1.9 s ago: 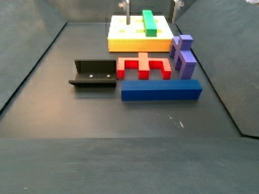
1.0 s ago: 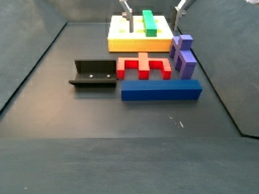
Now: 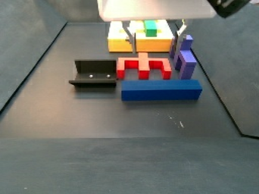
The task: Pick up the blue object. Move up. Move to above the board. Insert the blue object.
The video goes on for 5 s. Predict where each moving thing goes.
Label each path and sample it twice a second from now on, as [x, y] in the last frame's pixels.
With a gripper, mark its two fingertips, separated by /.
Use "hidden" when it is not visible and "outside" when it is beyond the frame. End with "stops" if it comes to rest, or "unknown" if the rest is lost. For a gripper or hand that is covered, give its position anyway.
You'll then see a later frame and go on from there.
gripper: [135, 51]/[173, 51] [136, 63]/[173, 66] [138, 63]/[172, 70] [145, 70]/[173, 82] [148, 71]/[171, 87] [152, 75]/[168, 93] [158, 75]/[168, 96] [158, 78]/[166, 100] [158, 83]/[163, 97] [159, 83]/[162, 92] [160, 83]/[163, 93]

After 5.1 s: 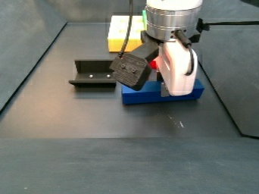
blue rectangular bar: [163, 92] [161, 82] [166, 53] hidden hidden hidden hidden hidden hidden hidden hidden
gripper: [159, 83]/[163, 93] [157, 78]/[160, 88] [159, 56]/[163, 65] outside outside outside outside outside outside outside outside

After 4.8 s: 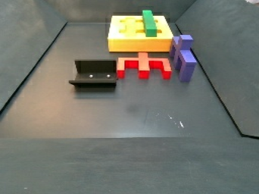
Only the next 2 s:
blue rectangular bar: hidden hidden [125, 12] [129, 17] [131, 20]
gripper: outside [117, 0]/[127, 1] [120, 8]/[130, 9] [124, 14]/[133, 14] [125, 19]/[135, 19]

